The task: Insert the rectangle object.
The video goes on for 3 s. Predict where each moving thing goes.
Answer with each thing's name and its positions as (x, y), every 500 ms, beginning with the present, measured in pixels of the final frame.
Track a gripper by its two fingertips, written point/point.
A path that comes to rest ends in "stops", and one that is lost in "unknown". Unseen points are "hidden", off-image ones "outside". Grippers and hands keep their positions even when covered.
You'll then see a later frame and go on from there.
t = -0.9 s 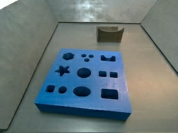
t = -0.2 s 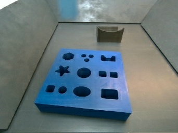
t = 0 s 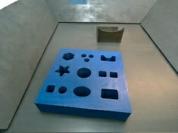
light blue rectangular block: (78, 1) (90, 5) (106, 28) (118, 55) (124, 73) (119, 78) (111, 83)
gripper: outside outside (115, 26)/(96, 26) (126, 61)/(108, 60) (136, 73)/(118, 73) (126, 78)/(109, 77) (119, 83)/(103, 82)

